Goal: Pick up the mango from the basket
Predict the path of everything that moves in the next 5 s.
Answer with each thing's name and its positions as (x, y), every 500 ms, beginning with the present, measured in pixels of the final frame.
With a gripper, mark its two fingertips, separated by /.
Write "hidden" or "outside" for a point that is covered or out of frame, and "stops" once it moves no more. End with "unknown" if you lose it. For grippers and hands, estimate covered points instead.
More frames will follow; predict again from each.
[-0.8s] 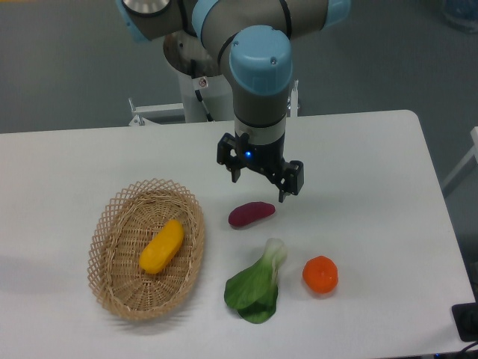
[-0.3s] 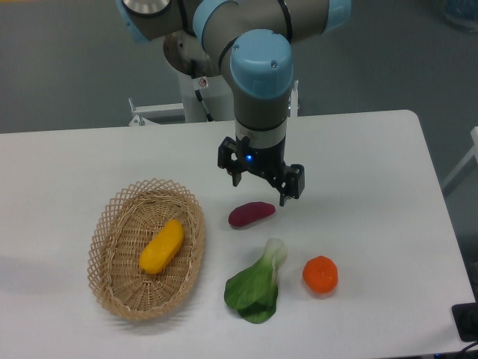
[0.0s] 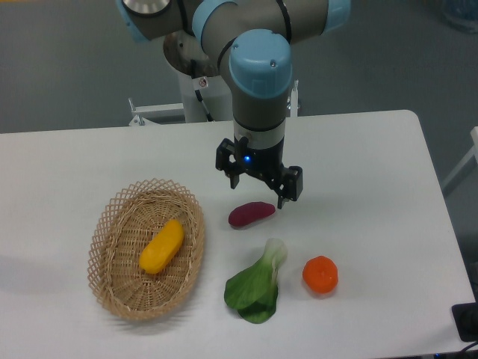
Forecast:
yellow mango: (161, 246) (161, 246) (161, 246) (161, 246) (161, 246) (161, 246) (161, 246) (161, 246) (159, 247) (174, 244) (237, 214)
gripper: (279, 204)/(236, 186) (245, 211)/(202, 193) (175, 219)/(132, 200) (164, 247)/(127, 227) (170, 252)/(134, 233) (168, 260)/(135, 241) (169, 260)/(136, 241) (168, 264)/(139, 247) (163, 264)/(143, 253) (166, 267)/(145, 255) (239, 229)/(216, 217)

